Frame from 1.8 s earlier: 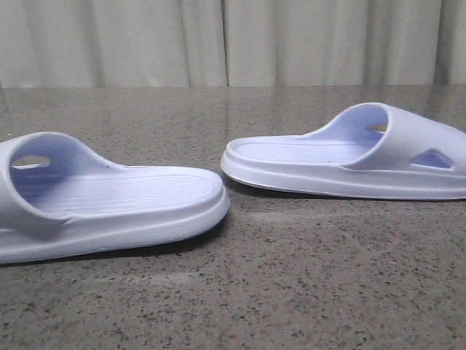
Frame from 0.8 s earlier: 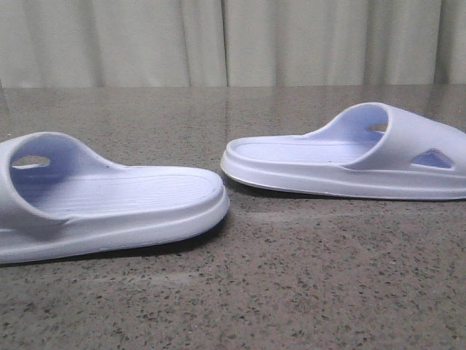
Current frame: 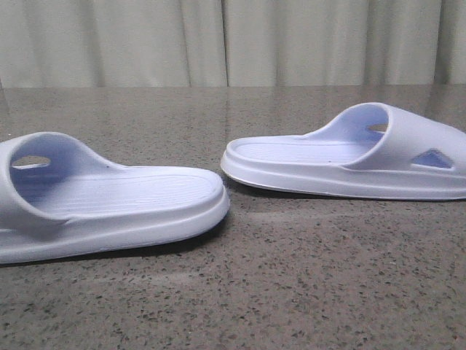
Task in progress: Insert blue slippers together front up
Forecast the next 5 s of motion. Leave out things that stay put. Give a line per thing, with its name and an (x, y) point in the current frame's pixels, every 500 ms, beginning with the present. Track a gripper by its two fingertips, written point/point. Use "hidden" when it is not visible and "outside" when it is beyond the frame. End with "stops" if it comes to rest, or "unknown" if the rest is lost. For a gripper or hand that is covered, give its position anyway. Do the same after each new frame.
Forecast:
pale blue slipper: (93, 201) (93, 201) (93, 201) (94, 201) (96, 190) (98, 99) (100, 78) (101, 80) (102, 82) stops

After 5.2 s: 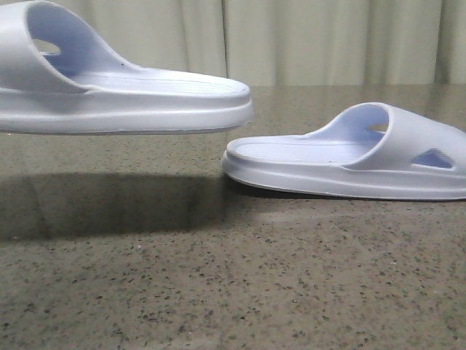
pale blue slipper: (103, 85) (105, 87) (106, 90) (106, 90) (107, 89) (110, 87) (119, 59) (127, 28) (135, 4) (137, 0) (133, 6)
pale blue slipper: (358, 158) (355, 158) (355, 158) (349, 156) (347, 148) (344, 4) hidden hidden hidden hidden hidden

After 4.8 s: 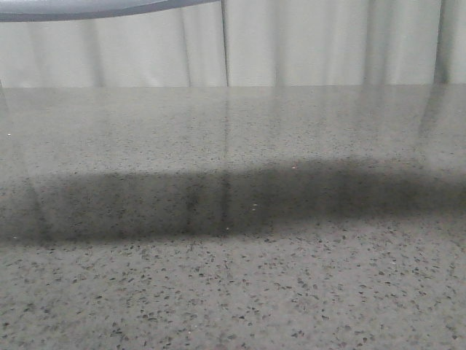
pale blue slipper: (135, 0) (131, 14) (125, 28) (114, 41) (110, 40) (125, 24) (133, 53) (136, 110) (148, 131) (160, 151) (165, 163)
pale blue slipper: hidden hidden (247, 0) (227, 0) (219, 0) (242, 0) (258, 26) (266, 73) (275, 95) (284, 118) (284, 127)
right gripper: outside outside outside outside (342, 0)/(354, 7) (353, 0)/(356, 6) outside outside outside outside outside

